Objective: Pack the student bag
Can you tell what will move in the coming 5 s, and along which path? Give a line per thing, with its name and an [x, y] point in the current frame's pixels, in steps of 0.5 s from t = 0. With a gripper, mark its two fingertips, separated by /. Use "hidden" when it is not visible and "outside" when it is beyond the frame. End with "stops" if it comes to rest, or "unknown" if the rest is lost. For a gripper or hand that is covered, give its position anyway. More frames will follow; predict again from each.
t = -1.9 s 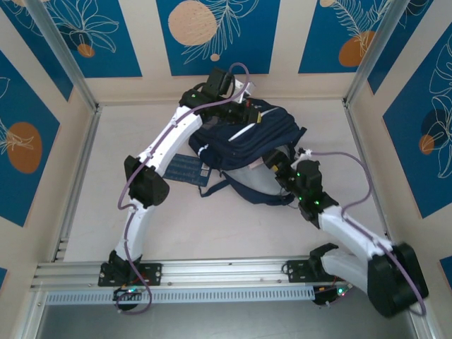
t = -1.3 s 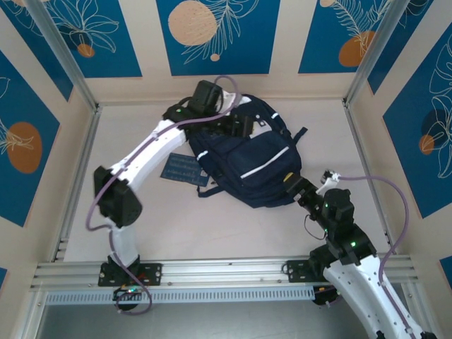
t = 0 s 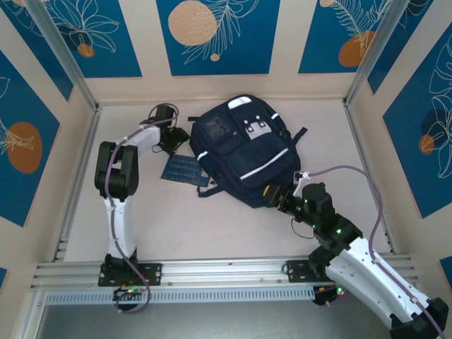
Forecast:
blue book with yellow label: [186, 170] [193, 189] [201, 200] [206, 205] stops
robot's left gripper: [178, 151]/[187, 142] [171, 184]/[181, 174] [181, 202]/[193, 194] [190, 216]/[203, 211] [187, 227]/[200, 225] [182, 218]/[196, 217] [187, 217]/[198, 217] [187, 217]/[197, 217] [187, 217]/[197, 217] [189, 217]/[199, 217] [191, 218]/[201, 217]
robot's right gripper: [266, 189]/[273, 192] [259, 196]/[267, 200] [236, 202]/[245, 204] [221, 204]/[231, 206] [221, 211]/[231, 213] [218, 213]/[228, 215] [215, 212]/[224, 215] [216, 210]/[224, 213] [218, 211]/[225, 214] [214, 211]/[222, 214] [214, 208]/[221, 213]

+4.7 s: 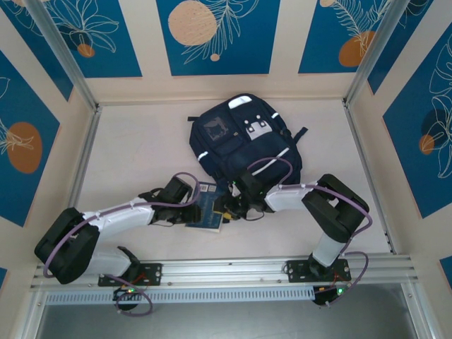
blue book with yellow label: [206, 206] [208, 207] [210, 208] [211, 209] [212, 209] [215, 207] [213, 206] [209, 198] [206, 184] [210, 174] [218, 170]
robot's left gripper: [189, 217]/[199, 217] [193, 219]/[202, 218] [194, 218]/[204, 218] [190, 213]/[202, 212] [188, 222]/[203, 218] [200, 219]/[209, 212] [203, 210]/[204, 209] [197, 206]/[198, 205] [188, 189]/[190, 189] [195, 191]/[196, 192] [203, 184]/[204, 186]
robot's right gripper: [214, 210]/[221, 213] [212, 206]/[220, 211] [212, 204]/[220, 210] [220, 211]/[222, 212] [222, 209]/[223, 210] [225, 205]/[226, 207] [224, 201]/[229, 210] [235, 194]/[248, 203] [240, 181]/[255, 181] [251, 165]/[262, 175] [254, 162]/[259, 180]

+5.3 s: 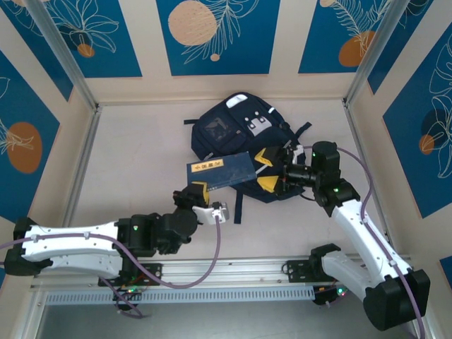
blue book with yellow label: [221, 172] [228, 182] [246, 178] [257, 176] [256, 175] [256, 176] [273, 179] [297, 189] [309, 195] [308, 195] [302, 193]
robot's left gripper: [204, 184]/[205, 185] [211, 192]/[211, 193] [202, 180]/[215, 206] [204, 180]/[224, 181] [232, 181]/[235, 177] [228, 176]/[229, 176] [224, 179]/[229, 177] [233, 157]/[252, 163] [265, 149]/[282, 161] [269, 160]/[284, 176] [275, 166]/[275, 166]
robot's right gripper: [256, 158]/[258, 178] [239, 173]/[240, 180] [260, 172]/[261, 174] [269, 175]/[269, 176] [267, 176]/[267, 177] [265, 177]/[266, 180] [265, 180]/[265, 181] [304, 190]/[306, 192] [315, 196]/[317, 197] stops

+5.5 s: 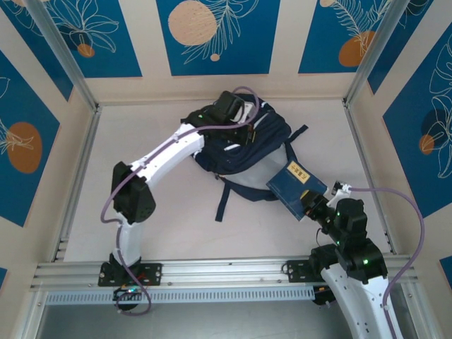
navy blue backpack: [241, 147] [233, 154] [229, 158] [227, 161] [224, 164] stops
blue book with yellow label: [297, 190] [277, 182] hidden hidden hidden hidden hidden hidden hidden hidden hidden
robot's left gripper: [251, 137]/[251, 137] [242, 140]/[242, 140] [239, 146]/[239, 146] [239, 151]/[239, 151] [231, 149]/[231, 149] [236, 155]/[236, 155] [242, 161]/[242, 161] [252, 169]/[252, 169] [254, 159]/[262, 156] [215, 165]/[228, 163] [186, 195]/[200, 191]
robot's right gripper: [305, 192]/[306, 193] [283, 184]/[284, 185] [265, 177]/[266, 178] [225, 164]/[226, 165] [203, 157]/[214, 164] [237, 173]/[248, 179] [272, 183]/[281, 188] [277, 190]/[286, 195] [269, 193]/[277, 194] [248, 209]/[256, 207] [255, 205]/[260, 206]

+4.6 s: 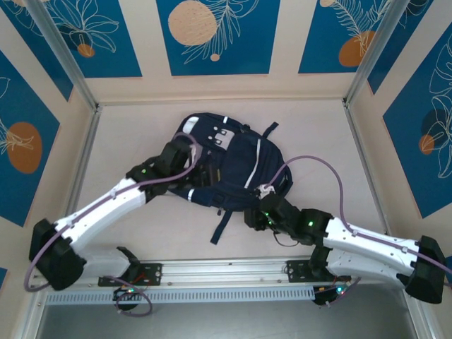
robot's left gripper: [203, 178]/[217, 176] [186, 194]/[200, 190] [175, 190]/[189, 185] [168, 192]/[181, 186] [166, 197]/[180, 191] [166, 197]/[179, 191] [166, 197]/[179, 191] [171, 197]/[184, 191] [176, 199]/[192, 191] [182, 188]/[195, 181] [184, 184]/[191, 180]
robot's right gripper: [246, 213]/[253, 211] [263, 200]/[268, 201] [230, 209]/[238, 210] [215, 216]/[227, 219] [221, 211]/[228, 213] [231, 213]/[233, 213] [238, 211]/[239, 211] stops

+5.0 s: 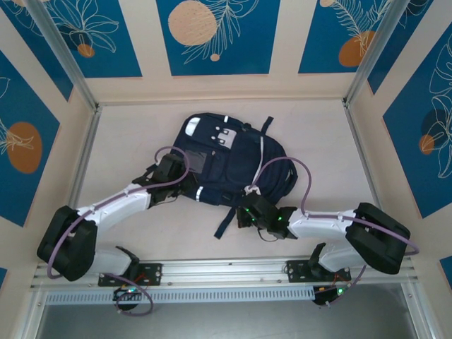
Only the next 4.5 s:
navy blue backpack: [231, 161] [231, 160] [231, 160] [229, 160] [227, 160] [227, 160] [227, 159] [227, 158] [224, 157] [222, 156]
robot's left gripper: [184, 184]/[191, 180] [180, 183]/[191, 177] [189, 202]/[202, 194] [196, 194]/[202, 191] [171, 187]/[180, 181] [194, 200]/[208, 191] [215, 200]/[223, 194] [207, 193]/[211, 190] [188, 194]/[200, 186] [204, 209]/[216, 201]
robot's right gripper: [240, 211]/[240, 211] [247, 210]/[248, 210] [242, 213]/[243, 213] [243, 213]/[244, 212] [249, 212]/[249, 212] [240, 217]/[241, 216] [240, 216]/[241, 216] [243, 212]/[243, 212] [241, 213]/[241, 213] [236, 214]/[237, 214]

